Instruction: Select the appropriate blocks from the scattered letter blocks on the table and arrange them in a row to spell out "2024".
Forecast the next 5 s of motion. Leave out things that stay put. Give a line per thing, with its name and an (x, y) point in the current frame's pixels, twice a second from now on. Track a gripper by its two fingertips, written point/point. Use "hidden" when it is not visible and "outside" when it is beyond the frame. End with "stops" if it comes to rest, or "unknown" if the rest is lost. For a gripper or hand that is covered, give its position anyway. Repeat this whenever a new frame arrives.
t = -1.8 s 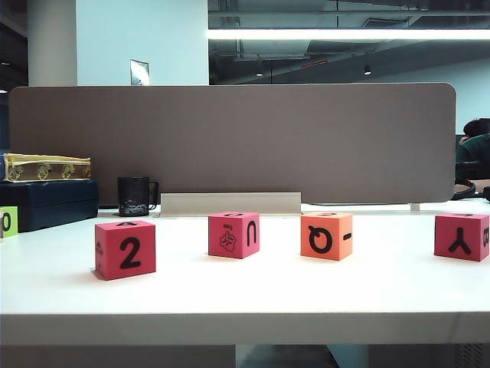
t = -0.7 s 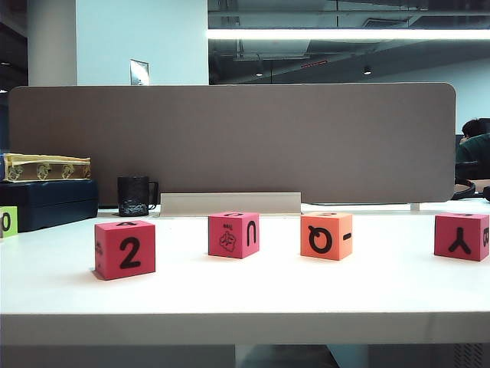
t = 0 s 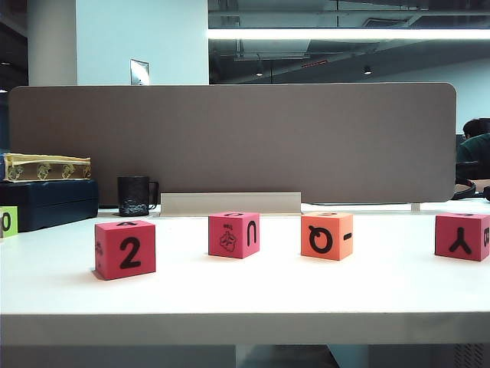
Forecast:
robot's left gripper: outside outside outside (36, 46)/(37, 46) (58, 76)/(59, 76) (126, 90)/(127, 90) (182, 108)/(183, 108) (202, 137)/(202, 136) (202, 178)/(244, 171) (214, 212)/(257, 209) (234, 197)/(278, 192)
robot's right gripper: outside outside outside outside (390, 29)/(390, 29) (368, 101)/(368, 101) (358, 107)/(358, 107) (368, 108)/(368, 108) (344, 69)/(345, 69) (343, 63)/(343, 64) (343, 63)/(343, 63)

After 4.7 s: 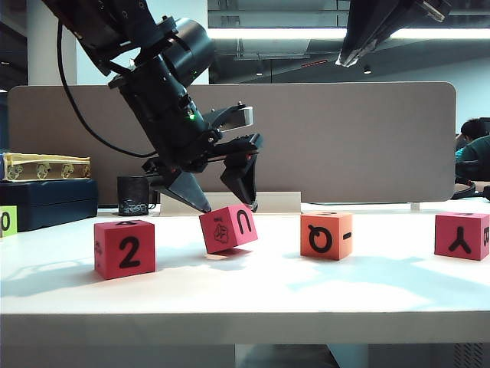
pink block with tree drawing and 0: (228, 228) (232, 231) (235, 234) (239, 235) (248, 234) (244, 235) (244, 235) (249, 235) stops
robot's left gripper: (211, 212)/(255, 210) (229, 195)/(273, 191) (215, 218)/(258, 221) (219, 226)/(251, 228) (224, 216)/(260, 214) (223, 213)/(261, 211) (229, 212)/(276, 204) (234, 212)/(282, 204) (209, 209)/(265, 209) (223, 223)/(280, 219) (231, 220)/(276, 216)

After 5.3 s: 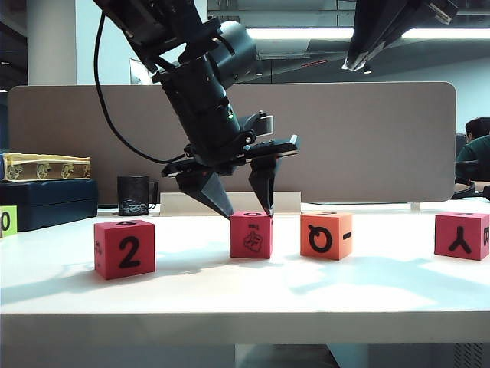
pink block with tree drawing and 0: (251, 235) (252, 235) (253, 235) (255, 235) (253, 218) (259, 218) (253, 233) (249, 244) stops
robot's left gripper: (235, 220)/(271, 217) (239, 220)/(268, 217) (233, 229)/(278, 224) (241, 238)/(277, 235) (234, 227)/(271, 223) (241, 224)/(278, 217) (231, 242)/(269, 238) (224, 245)/(284, 239) (213, 245)/(280, 245) (211, 158)/(268, 163) (126, 22)/(165, 19)
robot's right gripper: (350, 68)/(351, 68) (351, 68)/(351, 68) (350, 68)/(351, 68) (351, 68)/(351, 68) (351, 68)/(351, 68) (349, 67)/(349, 67) (355, 70)/(355, 70) (354, 69)/(354, 69) (351, 68)/(351, 68) (352, 68)/(352, 68) (340, 138)/(340, 138)

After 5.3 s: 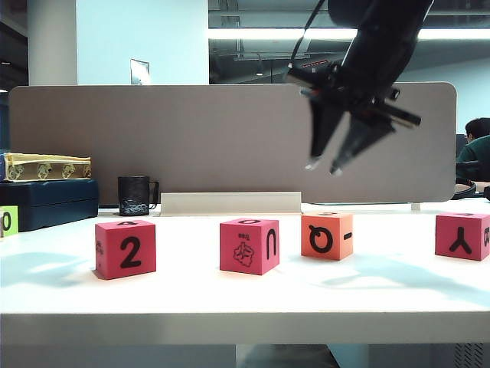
orange block with Q and 2: (326, 235) (327, 235) (329, 235) (332, 235) (332, 235) (332, 235) (324, 233) (314, 231) (305, 230) stops
robot's right gripper: (310, 169)/(332, 176) (282, 192)/(343, 216) (281, 180)/(340, 204) (309, 188)/(350, 201) (339, 210)/(350, 212) (360, 234)/(361, 234) (350, 236)/(351, 236) (335, 222)/(335, 222) (310, 194)/(343, 202) (289, 192)/(343, 204) (292, 212)/(342, 219)

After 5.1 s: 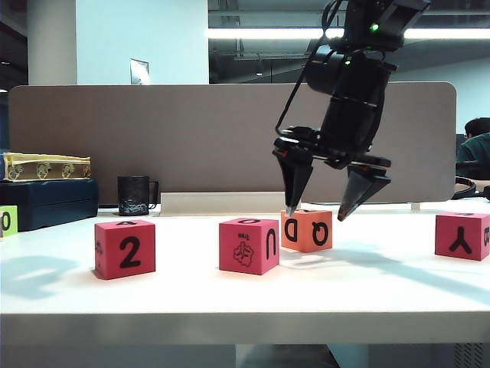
pink block with tree drawing and 0: (249, 246) (249, 246) (249, 246) (249, 246) (247, 246) (231, 245) (224, 244) stops
orange block with Q and 2: (306, 230) (306, 230) (312, 230) (310, 207) (313, 207) (287, 211) (280, 220) (282, 230) (285, 241) stops
robot's right gripper: (290, 216)/(339, 222) (291, 232)/(330, 236) (308, 230)/(327, 232) (306, 203)/(328, 207) (312, 208)/(335, 213) (278, 204)/(300, 209) (274, 227)/(296, 231) (270, 228)/(305, 234) (258, 222)/(314, 233) (300, 192)/(306, 192) (312, 230)/(312, 230)

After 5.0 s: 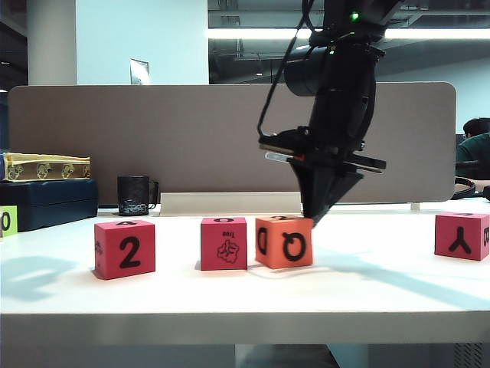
orange block with Q and 2: (284, 241) (271, 242) stops
red block with 2, A and 5: (125, 249) (125, 249) (125, 249) (125, 249) (125, 249) (125, 249) (125, 249) (125, 249) (127, 248) (121, 243) (116, 240)
robot's left gripper: outside outside outside (128, 15)/(157, 11) (121, 131)/(123, 131) (96, 193)/(97, 193) (116, 198)/(116, 198) (120, 210)/(121, 210) (126, 223)/(127, 223) (121, 219)/(121, 219) (106, 203)/(107, 203)
robot's right gripper: (308, 229)/(308, 229) (293, 226)/(293, 226) (314, 201)/(314, 201) (388, 136)/(388, 136) (351, 122)/(351, 122) (233, 98)/(233, 98) (147, 75)/(147, 75) (182, 92)/(183, 92) stops

